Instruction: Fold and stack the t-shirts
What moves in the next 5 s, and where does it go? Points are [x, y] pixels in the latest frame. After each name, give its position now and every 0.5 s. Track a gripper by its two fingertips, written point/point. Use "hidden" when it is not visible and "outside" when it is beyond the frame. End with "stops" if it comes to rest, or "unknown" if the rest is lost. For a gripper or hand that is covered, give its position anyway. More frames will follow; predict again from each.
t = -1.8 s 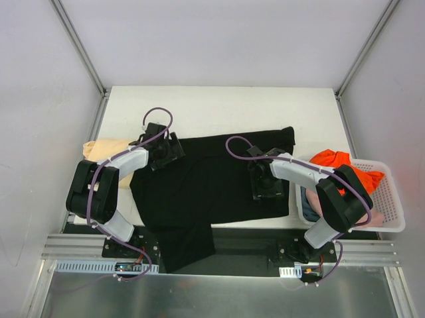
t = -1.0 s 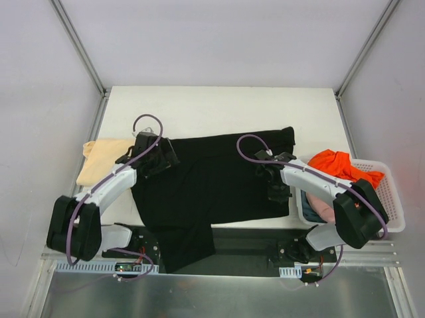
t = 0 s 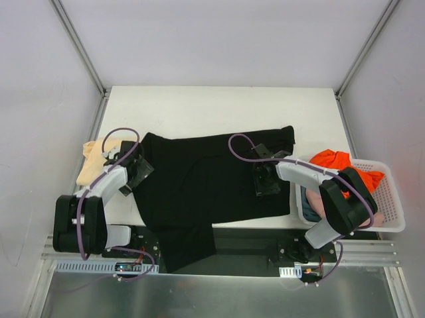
robot's left gripper: [130, 189]/[147, 174] [124, 185]/[137, 171] [122, 184]/[136, 169] [124, 173]/[139, 155] [139, 172]/[155, 156] [146, 178]/[163, 163] [149, 185]/[163, 173] [158, 189]/[164, 184] [159, 179]/[159, 179] [153, 164]/[154, 163] [150, 150]/[151, 150]
robot's right gripper: [261, 197]/[267, 196] [277, 197]/[277, 197] [288, 195]/[294, 196] [267, 182]/[290, 184] [251, 148]/[272, 151] [272, 137]/[291, 143] [276, 135]/[293, 143] [280, 132]/[296, 141] [280, 136]/[295, 143] [280, 141]/[291, 144] [281, 143]/[289, 145]

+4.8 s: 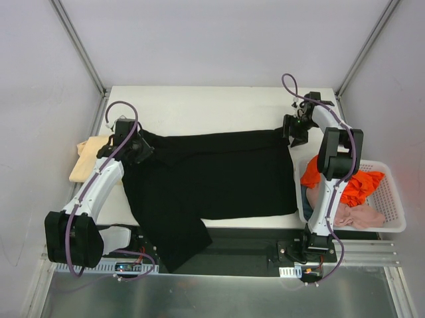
black t-shirt: [203, 186] [203, 186] [203, 186] [203, 185] [202, 187] [202, 189] [202, 189] [202, 188] [207, 177] [211, 160] [212, 154]
folded cream t-shirt: [102, 159] [102, 159] [102, 159] [102, 159] [102, 159] [102, 159] [102, 159] [102, 159] [105, 158] [109, 155] [111, 154]
robot's left gripper: [151, 151]/[151, 151] [149, 149]/[150, 148] [149, 147]/[149, 147] [149, 146]/[149, 145] [144, 141]/[145, 140] [142, 157]/[142, 156] [134, 166]/[152, 151] [155, 159]/[174, 147] [168, 151]/[186, 141] [176, 129]/[193, 120] [175, 125]/[194, 118]
robot's right gripper: [280, 143]/[291, 146] [284, 143]/[286, 144] [285, 142]/[288, 142] [284, 137]/[284, 137] [290, 136]/[290, 136] [288, 160]/[290, 160] [273, 144]/[293, 150] [249, 151]/[268, 154] [265, 141]/[283, 148] [274, 127]/[291, 134] [279, 115]/[297, 119]

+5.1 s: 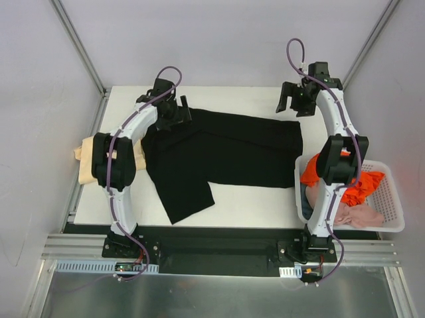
robot's left gripper: [171, 128]/[191, 122] [174, 145]/[193, 139] [174, 153]/[194, 149] [171, 147]/[192, 143] [166, 140]/[184, 140] [163, 124]/[182, 125] [161, 128]/[182, 126] [170, 136]/[184, 132] [178, 136]/[186, 134] [184, 133]/[184, 133] [187, 139]/[187, 138]
robot's right gripper: [277, 112]/[296, 116] [264, 143]/[284, 145] [272, 147]/[293, 149] [275, 155]/[297, 158] [278, 160]/[300, 162] [281, 160]/[303, 162] stops

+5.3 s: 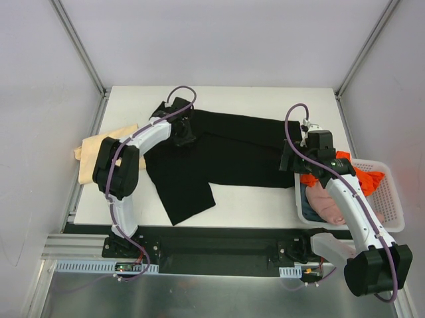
robot's left gripper: [189, 144]/[191, 144] [180, 155]/[201, 149] [165, 207]/[187, 201] [168, 225]/[179, 221] [174, 221]/[174, 221] [163, 206]/[163, 206] [146, 199]/[147, 199] [144, 199]/[144, 198] [143, 198]/[144, 198] [146, 197]/[146, 196] [146, 191]/[147, 191]
robot's right gripper: [279, 164]/[301, 166] [279, 163]/[301, 165] [280, 161]/[302, 164] [280, 161]/[303, 164] [283, 161]/[306, 164] [284, 161]/[306, 165] [254, 174]/[276, 175] [265, 169]/[286, 175] [266, 162]/[286, 170] [261, 182]/[283, 189] [267, 176]/[287, 186]

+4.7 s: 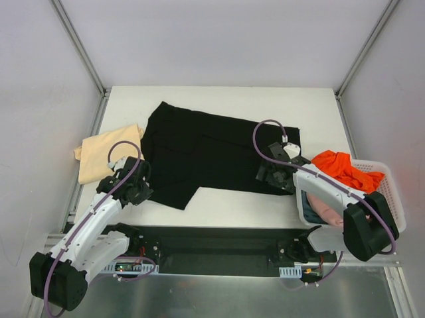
black t-shirt: [212, 156] [212, 155] [213, 155] [214, 153] [214, 151] [217, 144] [220, 138] [220, 138] [224, 141] [220, 140] [210, 137]
robot's left gripper: [146, 196]/[146, 195] [149, 183]/[150, 183] [154, 177]/[154, 176] [155, 173]/[155, 173] [157, 167]/[157, 167] [163, 134]/[163, 134] [184, 98]/[184, 98] [174, 112]/[194, 109] [166, 133]/[185, 125] [155, 135]/[171, 123] [143, 125]/[159, 112]
robot's right gripper: [263, 178]/[285, 186] [268, 179]/[285, 189] [267, 187]/[280, 195] [268, 183]/[275, 186] [273, 179]/[273, 179] [270, 167]/[270, 167] [269, 157]/[269, 157] [265, 159]/[277, 160] [263, 180]/[276, 178] [267, 188]/[281, 185] [259, 190]/[273, 188]

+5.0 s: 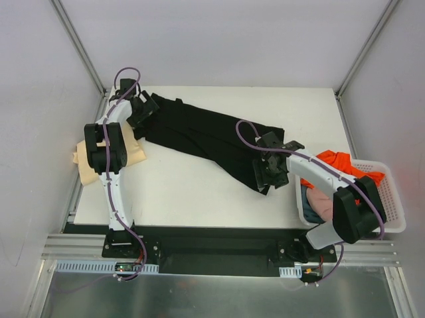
robot's left gripper: [144, 125]/[159, 112] [143, 124]/[159, 112] [143, 124]/[159, 112] [142, 124]/[158, 112] [140, 124]/[156, 112] [139, 125]/[155, 114] [140, 125]/[157, 113] [139, 116]/[156, 104] [154, 128]/[171, 116] [154, 134]/[171, 123] [151, 131]/[168, 121]
robot's right gripper: [260, 189]/[274, 187] [256, 194]/[266, 192] [262, 193]/[262, 193] [259, 199]/[259, 199] [269, 182]/[269, 182] [279, 171]/[280, 172] [264, 164]/[286, 167] [257, 176]/[279, 177] [264, 184]/[275, 184] [270, 185]/[274, 185] [271, 189]/[287, 188]

